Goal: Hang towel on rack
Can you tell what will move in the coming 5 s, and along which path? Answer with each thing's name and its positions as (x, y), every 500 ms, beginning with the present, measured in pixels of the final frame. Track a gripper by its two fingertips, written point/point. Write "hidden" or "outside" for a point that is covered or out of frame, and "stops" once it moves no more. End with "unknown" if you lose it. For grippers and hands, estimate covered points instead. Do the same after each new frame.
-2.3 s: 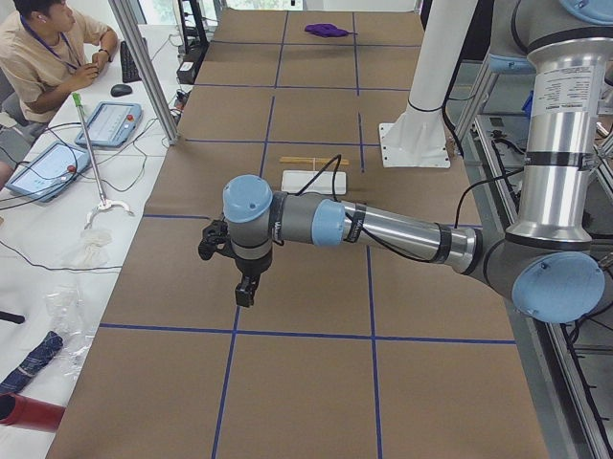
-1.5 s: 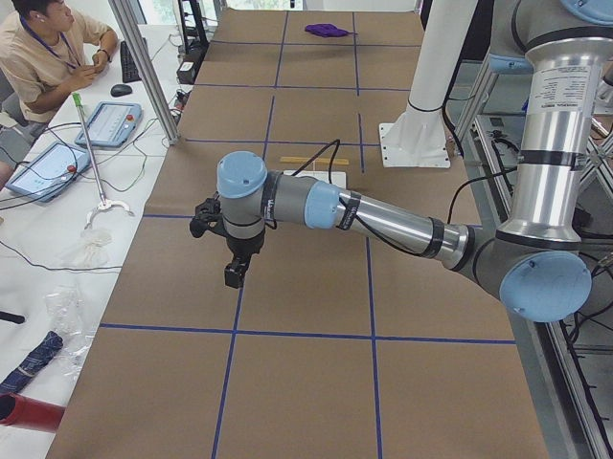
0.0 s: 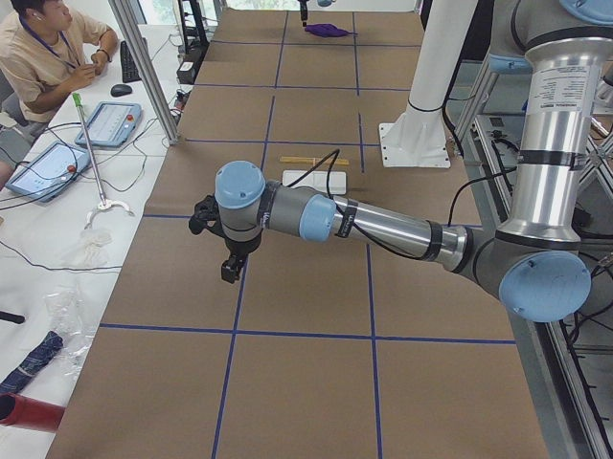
purple towel: (327, 31) (327, 31) (327, 31) (327, 31) (326, 30) (323, 30) (314, 36) (300, 51) (288, 65) (292, 77) (296, 89)
left gripper: (228, 282)/(232, 278) (226, 284)/(230, 280) (224, 285)/(228, 282) (222, 287)/(226, 283) (222, 286)/(226, 282) (223, 284)/(227, 280) (226, 278)/(230, 274) (231, 268)/(235, 264) (238, 251)/(242, 248) (254, 198)/(259, 196) (271, 144)/(276, 143)
right gripper: (304, 26)/(306, 24) (306, 26)/(307, 24) (308, 26)/(309, 24) (309, 26)/(311, 24) (309, 25)/(311, 23) (307, 22)/(308, 21) (301, 23)/(302, 22) (290, 28)/(292, 27) (282, 34)/(284, 33) (287, 47)/(289, 46) (292, 60)/(294, 59)

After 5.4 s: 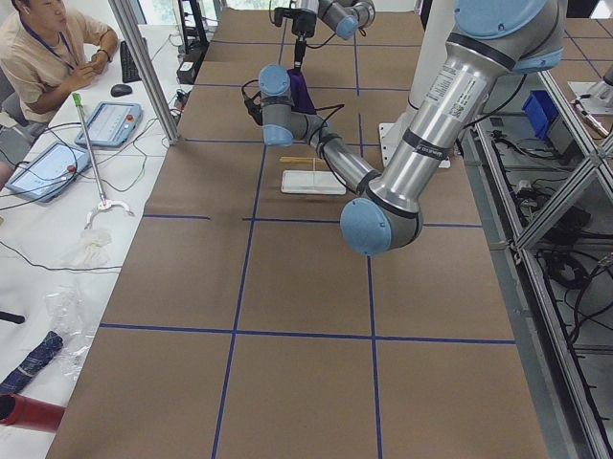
purple towel: (299, 99) (302, 105) (304, 112) (303, 118) (301, 125) (305, 137) (312, 152) (318, 168) (320, 173) stops
left gripper: (284, 103)/(289, 103) (291, 96)/(296, 96) (296, 91)/(302, 91) (297, 95)/(302, 95) (298, 100)/(302, 100) (300, 118)/(304, 118) (303, 143)/(309, 143) (306, 169)/(313, 169) (295, 197)/(302, 196) (278, 227)/(284, 223) (255, 267)/(260, 262)
right gripper: (296, 70)/(298, 69) (298, 70)/(300, 69) (298, 71)/(300, 70) (297, 71)/(299, 69) (296, 71)/(298, 69) (294, 70)/(297, 68) (292, 69)/(296, 67) (291, 68)/(294, 65) (283, 57)/(287, 54) (274, 42)/(277, 39) (271, 27)/(273, 25)

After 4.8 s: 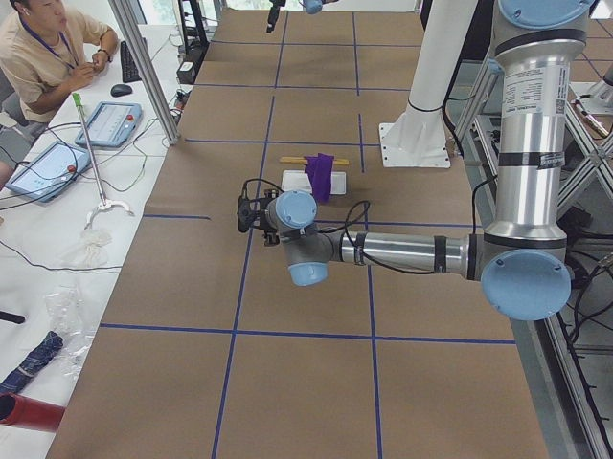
left gripper: (268, 245)/(274, 240) (235, 300)/(240, 296) (250, 333)/(254, 328) (270, 351)/(272, 346) (281, 354)/(284, 349) (279, 353)/(282, 348) (274, 350)/(277, 345) (265, 345)/(268, 340) (257, 341)/(260, 336) stops
right gripper: (268, 32)/(271, 31) (275, 18)/(277, 16) (289, 12)/(290, 10) (300, 11)/(302, 9) (305, 14)/(307, 12) stops

